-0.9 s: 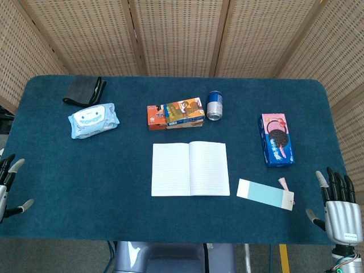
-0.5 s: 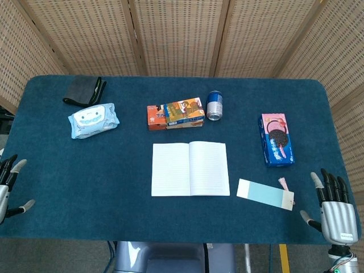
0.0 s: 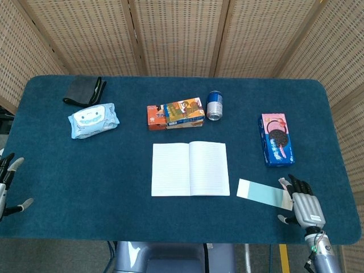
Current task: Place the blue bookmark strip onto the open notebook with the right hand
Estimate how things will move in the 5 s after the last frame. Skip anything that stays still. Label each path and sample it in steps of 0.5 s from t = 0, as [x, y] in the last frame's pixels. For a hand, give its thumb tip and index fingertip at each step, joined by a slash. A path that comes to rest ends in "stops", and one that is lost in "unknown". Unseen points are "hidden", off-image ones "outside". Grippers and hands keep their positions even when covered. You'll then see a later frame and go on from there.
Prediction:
light blue bookmark with tassel: [266, 195] [266, 195] [266, 195] [266, 195] [266, 195] [266, 195] [264, 192] [254, 176] [224, 160] [194, 157] [184, 161]
left robot hand: [32, 200]/[23, 159] [32, 200]/[22, 159] [32, 200]/[23, 158] [32, 199]/[23, 158] [33, 199]/[24, 158] [33, 199]/[24, 158] [34, 199]/[24, 158] [32, 197]/[23, 156] [32, 192]/[22, 151] [33, 187]/[23, 147] [34, 186]/[24, 147]
right robot hand: [279, 216]/[280, 180] [268, 210]/[270, 181] [264, 208]/[266, 180] [264, 208]/[265, 180] [265, 207]/[267, 180] [265, 205]/[267, 182] [264, 202]/[264, 180] [256, 187]/[254, 163] [229, 169]/[221, 148] [194, 163]/[183, 148] [178, 166]/[168, 158]

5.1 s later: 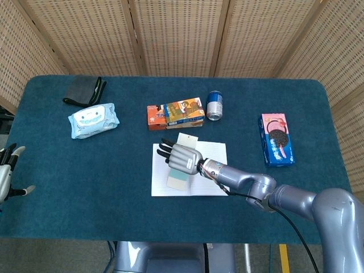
light blue bookmark with tassel: [183, 162] [185, 165] [183, 166] [180, 170] stops
left robot hand: [35, 187]/[24, 147] [36, 187]/[27, 148] [36, 187]/[27, 148] [38, 189]/[29, 149] [40, 191]/[33, 151] [40, 192]/[34, 152] stops
right robot hand: [176, 167]/[167, 161] [177, 169]/[169, 166] [176, 168]/[165, 163] [180, 166]/[165, 156] [190, 174]/[174, 163] [191, 186]/[174, 177] [190, 186]/[173, 179] [192, 186]/[176, 178] [193, 186]/[177, 176] [194, 185]/[178, 176] [192, 184]/[174, 173]

